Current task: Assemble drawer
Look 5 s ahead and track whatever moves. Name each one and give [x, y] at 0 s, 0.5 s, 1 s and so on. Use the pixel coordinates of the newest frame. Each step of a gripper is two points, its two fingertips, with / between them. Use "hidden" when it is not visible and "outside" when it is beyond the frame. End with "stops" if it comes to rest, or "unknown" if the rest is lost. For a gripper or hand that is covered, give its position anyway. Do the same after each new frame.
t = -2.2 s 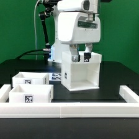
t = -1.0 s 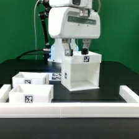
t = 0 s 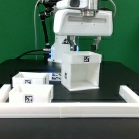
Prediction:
white drawer housing: [81, 71] [81, 71] [81, 71] [81, 71] [81, 71] [81, 71] [82, 72] [84, 75] [86, 79] [88, 82] [91, 84]
gripper: [76, 50]/[93, 50] [78, 48]/[95, 47] [80, 51]/[98, 49] [86, 56]/[102, 55] [90, 57]/[100, 56] [95, 57]/[96, 57] [95, 57]/[96, 57] [97, 60]/[98, 60] [102, 63]/[103, 63] [108, 67]/[109, 66] [108, 66]/[110, 66]

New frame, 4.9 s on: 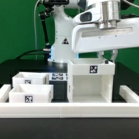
white drawer housing: [91, 84] [91, 82] [94, 81] [97, 80] [100, 80] [103, 80] [114, 83] [117, 85] [117, 86] stops
gripper: [108, 66]/[110, 66] [111, 66]/[113, 66] [112, 65]/[114, 65] [112, 63]/[113, 63] [109, 63]/[110, 63] [109, 64]/[110, 63] [121, 67]/[121, 66] [123, 70]/[124, 70] [118, 68]/[125, 68] [96, 53]/[113, 49] [92, 52]/[113, 49]

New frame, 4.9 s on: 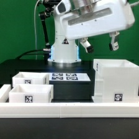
white drawer with knob: [31, 96] [31, 96] [31, 96] [31, 96] [31, 96] [31, 96] [31, 96] [30, 96] [31, 93] [36, 84] [36, 84]
gripper: [94, 53]/[112, 49] [77, 58]/[101, 54] [69, 59]/[94, 55] [41, 75]/[65, 73] [41, 77]/[65, 75] [37, 93]/[60, 91] [37, 98]/[60, 96] [42, 98]/[54, 97] [50, 95]/[51, 95] [52, 83]/[54, 83] [50, 83]/[51, 83]

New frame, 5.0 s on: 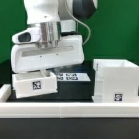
white drawer with knob: [36, 84] [46, 85] [49, 86] [59, 86] [60, 88] [69, 92] [72, 94] [75, 95] [78, 96] [81, 97] [82, 97]
gripper: [50, 83]/[51, 83] [53, 84]/[54, 83] [51, 84]/[52, 83] [51, 84]/[51, 84] [54, 86]/[54, 86] [59, 89]/[59, 88] [60, 90]/[60, 90] [66, 92]/[66, 92] [69, 93]/[69, 92] [70, 93]/[70, 93] [71, 94]/[71, 93]

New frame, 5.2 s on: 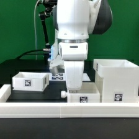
white drawer with knob: [83, 97] [83, 97] [86, 97] [89, 97] [92, 98] [90, 98] stops
gripper: [73, 94]/[73, 93] [73, 94]/[73, 93] [75, 94]/[75, 93] [78, 94]/[77, 93] [80, 95]/[79, 95] [77, 95]/[76, 90] [81, 83]/[80, 76] [63, 83]/[62, 76] [58, 87]/[57, 80] [59, 94]/[57, 85] [69, 100]/[68, 90]

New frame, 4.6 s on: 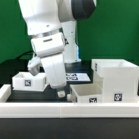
white drawer with knob: [89, 98] [90, 98] [92, 98] [98, 98] [99, 98] [104, 98] [108, 98] [111, 98] [113, 98] stops
gripper: [62, 96]/[59, 87] [69, 100]/[67, 90] [75, 100]/[72, 91] [80, 100]/[78, 91] [82, 100]/[79, 91] [82, 101]/[80, 92] [87, 102]/[82, 94] [93, 101]/[87, 94] [95, 101]/[89, 93] [86, 100]/[81, 92] [63, 94]/[62, 86]

